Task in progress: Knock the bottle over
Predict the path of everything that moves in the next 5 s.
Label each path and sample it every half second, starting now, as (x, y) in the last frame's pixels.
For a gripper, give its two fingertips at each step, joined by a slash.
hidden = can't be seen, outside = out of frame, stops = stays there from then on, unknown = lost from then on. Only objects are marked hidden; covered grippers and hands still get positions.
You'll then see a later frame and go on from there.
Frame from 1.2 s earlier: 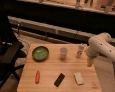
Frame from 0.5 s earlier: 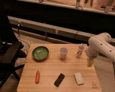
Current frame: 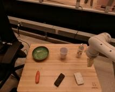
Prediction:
robot's right gripper: (87, 65)/(84, 53) (87, 65)/(84, 53) (88, 64)/(84, 51) (87, 63)/(84, 50) (87, 61)/(84, 49) (86, 59)/(83, 48) (86, 58)/(83, 47) (85, 57)/(82, 46) (85, 56)/(82, 45) (85, 56)/(82, 44) (84, 55)/(81, 44)

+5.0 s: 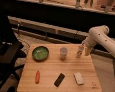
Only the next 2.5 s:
small clear plastic bottle: (80, 51) (80, 51) (80, 51) (80, 51) (80, 51) (76, 47)
robot's right gripper: (84, 55)/(81, 44) (84, 54)/(81, 43) (84, 52)/(81, 44) (83, 50)/(82, 45) (82, 48)/(82, 48) (81, 48)/(81, 47)

